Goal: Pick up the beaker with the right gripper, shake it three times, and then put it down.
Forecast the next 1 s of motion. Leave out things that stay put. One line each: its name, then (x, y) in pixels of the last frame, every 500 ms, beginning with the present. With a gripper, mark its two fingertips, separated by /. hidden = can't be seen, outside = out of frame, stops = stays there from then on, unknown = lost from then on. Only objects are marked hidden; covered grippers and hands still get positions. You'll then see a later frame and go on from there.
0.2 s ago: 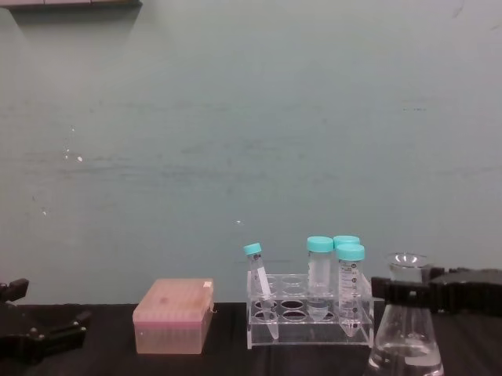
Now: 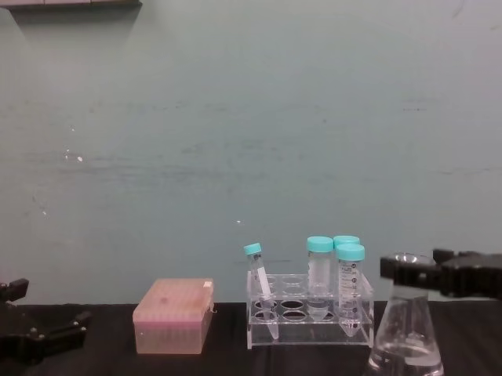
robot's right gripper: (382, 282)/(432, 271) (411, 214)/(463, 207) (476, 253)/outside

